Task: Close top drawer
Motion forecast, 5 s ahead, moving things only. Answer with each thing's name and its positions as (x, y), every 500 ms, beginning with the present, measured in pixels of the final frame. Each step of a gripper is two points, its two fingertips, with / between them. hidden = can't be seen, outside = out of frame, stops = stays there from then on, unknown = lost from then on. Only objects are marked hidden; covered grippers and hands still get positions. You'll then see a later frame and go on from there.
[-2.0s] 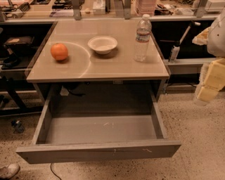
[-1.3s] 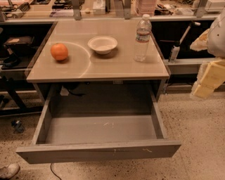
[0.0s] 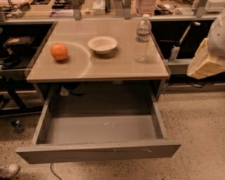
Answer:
gray wooden drawer: (100, 120) (100, 120) (100, 120) (100, 120) (100, 120) (100, 120) (100, 120) (100, 120) (100, 120) (100, 119) (100, 114)
robot gripper with yellow fingers: (190, 75)/(188, 71) (188, 101)/(187, 98) (184, 128)/(183, 124) (180, 143)/(180, 138) (169, 154)/(169, 149) (155, 165)/(155, 160) (143, 166)/(144, 161) (141, 164)/(142, 159) (139, 161)/(140, 156) (138, 162)/(140, 151) (138, 173)/(142, 142)

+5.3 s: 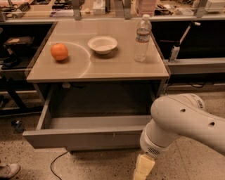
gray wooden drawer: (100, 111) (100, 110) (100, 110) (100, 110) (100, 110) (100, 110) (100, 110) (100, 110) (100, 103) (100, 101) (100, 101)
robot gripper with yellow fingers: (139, 179)/(143, 136) (137, 178)/(142, 138) (137, 169)/(140, 146) (137, 157)/(138, 151) (133, 148)/(134, 144) (132, 144)/(133, 140) (132, 143)/(133, 139) (131, 151)/(133, 134) (130, 163)/(135, 121) (130, 161)/(134, 124) (131, 152)/(133, 131)

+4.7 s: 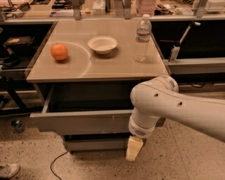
gray wooden drawer: (100, 101) (100, 101) (100, 101) (100, 101) (100, 101) (100, 100) (100, 98) (100, 98) (100, 98) (99, 91) (99, 90)
robot gripper with yellow fingers: (130, 160)/(134, 125) (131, 149)/(133, 132) (132, 141)/(133, 137) (130, 134)/(131, 130) (128, 128)/(129, 124) (127, 124)/(127, 120) (127, 122)/(127, 119) (127, 122)/(127, 119) (126, 131)/(128, 114) (125, 139)/(129, 105) (126, 136)/(128, 107)

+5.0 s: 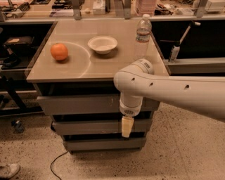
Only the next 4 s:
robot gripper with yellow fingers: (126, 136)/(128, 107) (126, 128)/(128, 114) (127, 122)/(127, 118) (125, 115)/(125, 112) (123, 111)/(123, 108) (123, 110)/(123, 107) (123, 110)/(123, 107) (123, 113)/(123, 105) (122, 125)/(124, 99)

